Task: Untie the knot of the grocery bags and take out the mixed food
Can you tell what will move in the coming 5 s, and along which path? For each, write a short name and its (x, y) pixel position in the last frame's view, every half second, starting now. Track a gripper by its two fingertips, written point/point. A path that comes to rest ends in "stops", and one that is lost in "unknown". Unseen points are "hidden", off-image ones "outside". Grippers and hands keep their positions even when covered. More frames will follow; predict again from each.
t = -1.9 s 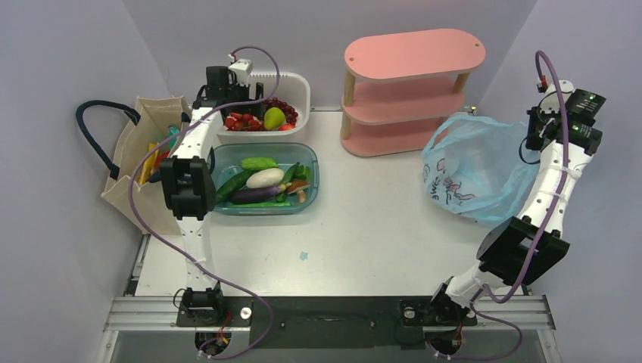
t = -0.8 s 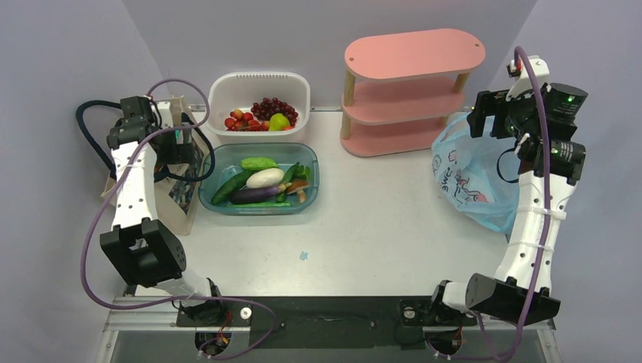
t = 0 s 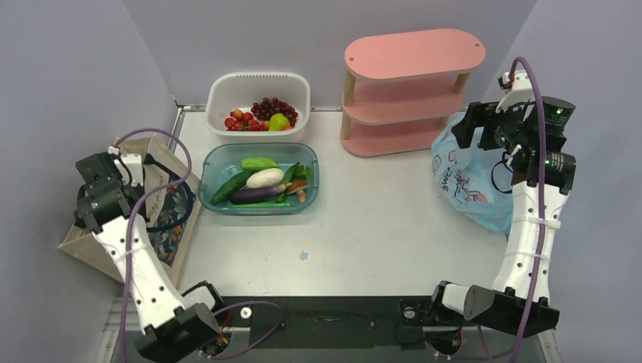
beige canvas tote bag: (135, 213) (132, 254) (133, 255) (133, 255) (134, 254) (143, 247) (150, 219) (160, 178) (216, 171) (258, 200) (295, 224)
yellow chip bag: hidden (122, 282) (122, 278) hidden hidden (134, 264) (139, 221) (144, 181) (207, 174) (261, 188) (299, 199)
red snack bag: hidden hidden hidden hidden hidden hidden (161, 235) (167, 198) (222, 192) (258, 208) (291, 223)
teal snack packet: hidden hidden hidden hidden hidden hidden (163, 196) (178, 149) (248, 154) (277, 214) (332, 233)
robot's left gripper: (130, 222)/(133, 222) (122, 256)/(142, 259) (119, 231)/(145, 231) (109, 213)/(142, 213) (139, 235)/(166, 234) (116, 219)/(121, 219) (41, 150)/(48, 150) (92, 88)/(97, 88) (164, 39)/(166, 40) (290, 118)/(291, 120) (347, 158)/(349, 160)
robot's right gripper: (453, 128)/(483, 123) (443, 128)/(472, 123) (435, 133)/(463, 127) (434, 137)/(461, 131) (433, 140)/(460, 134) (433, 140)/(460, 134) (432, 142)/(459, 136) (431, 142)/(458, 137) (433, 144)/(461, 138) (433, 144)/(460, 139) (432, 151)/(460, 145)

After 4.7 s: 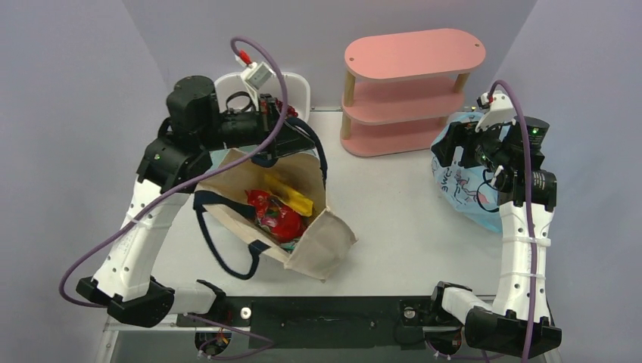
beige canvas tote bag: (278, 214) (310, 227) (325, 221) (319, 209) (319, 210) (319, 215) (319, 217) (318, 213) (318, 208) stops
yellow chip bag: (287, 195) (308, 207) (314, 212) (305, 204) (306, 204) (306, 207) (304, 209) (303, 208) (303, 205) (309, 199) (320, 191)
red snack bag: (275, 216) (303, 231) (315, 232) (309, 219) (311, 219) (311, 222) (306, 224) (306, 223) stops
teal snack packet: (291, 242) (346, 227) (357, 213) (353, 203) (353, 203) hidden hidden hidden hidden (352, 205) (356, 204)
robot's left gripper: (314, 140)/(315, 142) (366, 163)/(368, 165) (344, 130)/(346, 131) (263, 110)/(276, 115) (295, 199)/(297, 210) (296, 254)/(293, 265) (298, 254)/(294, 265) (297, 252)/(293, 263) (294, 219)/(296, 235) (298, 178)/(307, 200) (310, 178)/(311, 180)
robot's right gripper: (433, 147)/(461, 142) (427, 156)/(453, 148) (419, 183)/(440, 168) (384, 181)/(395, 161) (352, 190)/(355, 176) (346, 223)/(344, 202) (326, 211)/(323, 194) (327, 206)/(324, 196) (330, 186)/(330, 184) (332, 181)/(333, 178) (338, 178)/(347, 154)

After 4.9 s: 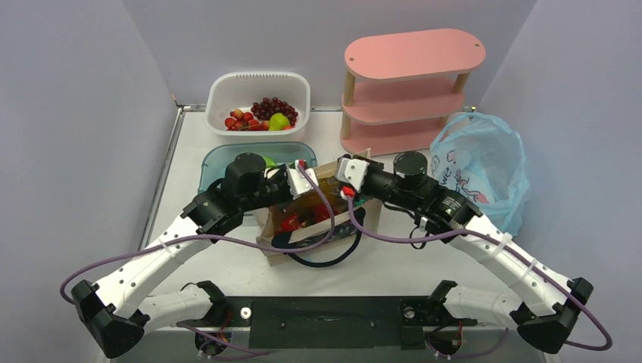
yellow chip bag: (319, 194) (325, 175) (333, 153) (335, 153) (327, 187) (351, 190) (343, 191) (347, 176) (354, 183) (354, 194) (354, 189)
robot's left gripper: (310, 185)/(310, 187) (317, 138)/(318, 141) (318, 132)/(319, 135) (294, 171)/(296, 192) (326, 124)/(331, 153) (342, 164)/(344, 188) (334, 176)/(334, 179) (338, 155)/(339, 160) (346, 165)/(346, 170) (345, 174)/(345, 177) (343, 169)/(343, 172)
robot's right gripper: (336, 177)/(340, 163) (351, 181)/(365, 152) (341, 165)/(343, 163) (367, 146)/(368, 143) (366, 171)/(367, 168) (364, 171)/(365, 168) (368, 187)/(375, 164) (372, 202)/(387, 159) (358, 184)/(376, 145) (357, 199)/(370, 159) (357, 190)/(367, 164)

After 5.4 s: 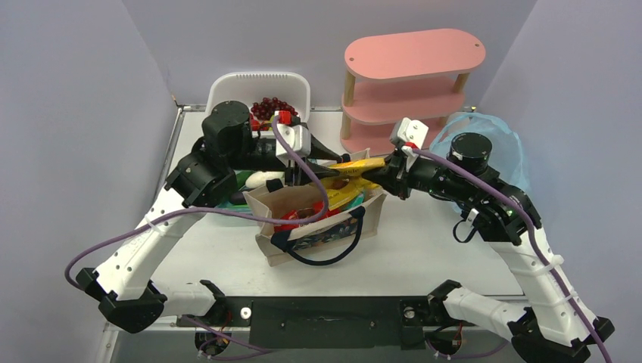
beige canvas tote bag: (317, 209) (317, 209) (317, 209) (317, 209) (317, 209) (317, 209) (317, 209) (321, 214) (326, 225) (322, 223) (320, 222)
yellow chip bag: (353, 178) (383, 142) (404, 110) (398, 102) (389, 99) (386, 99) stops
teal snack packet: (355, 204) (355, 204) (355, 204) (355, 204) (355, 204) (355, 204) (355, 204) (354, 206) (352, 217) (355, 214) (358, 213)
robot's left gripper: (339, 157)/(340, 171) (307, 117)/(316, 134) (303, 117)/(312, 133) (295, 123)/(305, 138) (289, 124)/(299, 138) (290, 127)/(300, 142) (299, 156)/(304, 174) (318, 234)/(315, 250) (313, 228)/(312, 245) (320, 206)/(320, 226) (317, 218)/(317, 220)
robot's right gripper: (363, 172)/(365, 169) (425, 138)/(429, 135) (419, 113)/(421, 111) (401, 103)/(403, 101) (393, 98)/(394, 96) (384, 115)/(395, 96) (386, 119)/(404, 95) (362, 171)/(373, 144) (378, 218)/(385, 188) (377, 223)/(384, 193) (379, 218)/(388, 189)

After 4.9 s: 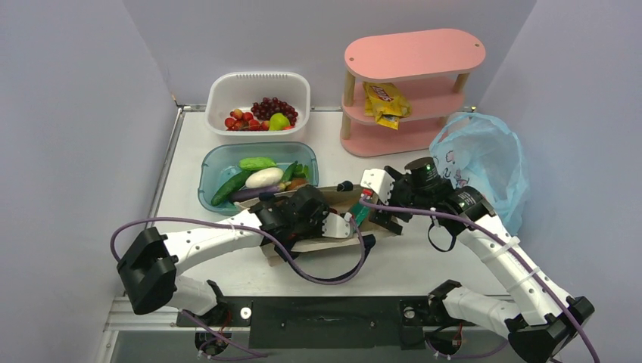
beige canvas tote bag: (318, 223) (324, 217) (321, 211) stops
red snack bag: (308, 221) (312, 208) (325, 192) (330, 183) (397, 131) (441, 120) (445, 108) (446, 98) (442, 96) stops
teal snack packet: (357, 214) (359, 211) hidden hidden (350, 200) stops
robot's left gripper: (317, 218)/(317, 221) (318, 197)/(318, 199) (331, 176)/(332, 178) (346, 171)/(347, 174) (321, 100)/(332, 119) (325, 105)/(334, 124) (322, 117)/(331, 136) (318, 121)/(327, 140) (316, 121)/(325, 139) (317, 127)/(325, 145) (317, 131)/(325, 149)
robot's right gripper: (378, 220)/(387, 191) (375, 208)/(387, 178) (352, 204)/(363, 169) (346, 190)/(347, 185) (403, 142)/(408, 140) (442, 124)/(443, 128) (443, 111)/(444, 115) (446, 97)/(447, 101) (441, 91)/(442, 96) (446, 93)/(451, 109) (450, 104)/(451, 106)

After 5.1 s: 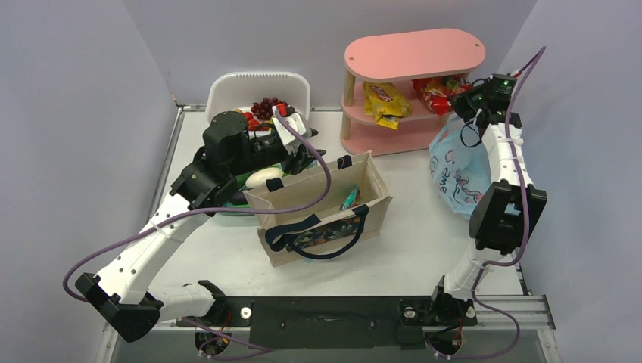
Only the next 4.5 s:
beige canvas tote bag: (320, 210) (320, 210) (321, 210) (325, 212) (329, 221) (324, 232) (321, 239) (321, 241) (323, 232) (321, 220)
teal snack packet: (350, 200) (350, 200) (350, 200) (352, 202) (354, 212) (354, 219) (354, 223) (358, 223) (352, 214) (348, 193)
robot's left gripper: (317, 133)/(325, 150) (317, 141)/(324, 158) (317, 188)/(319, 203) (320, 232)/(318, 245) (327, 217)/(328, 227) (323, 251)/(320, 262) (330, 230)/(333, 250) (352, 222)/(362, 241) (340, 212)/(342, 214) (336, 199)/(336, 201)
robot's right gripper: (449, 99)/(450, 100) (442, 92)/(451, 110) (426, 99)/(444, 111) (365, 179)/(385, 163) (381, 208)/(383, 206) (379, 214)/(380, 212) (374, 223)/(375, 221) (373, 221)/(374, 219) (375, 216)/(376, 214) (366, 187)/(387, 171)

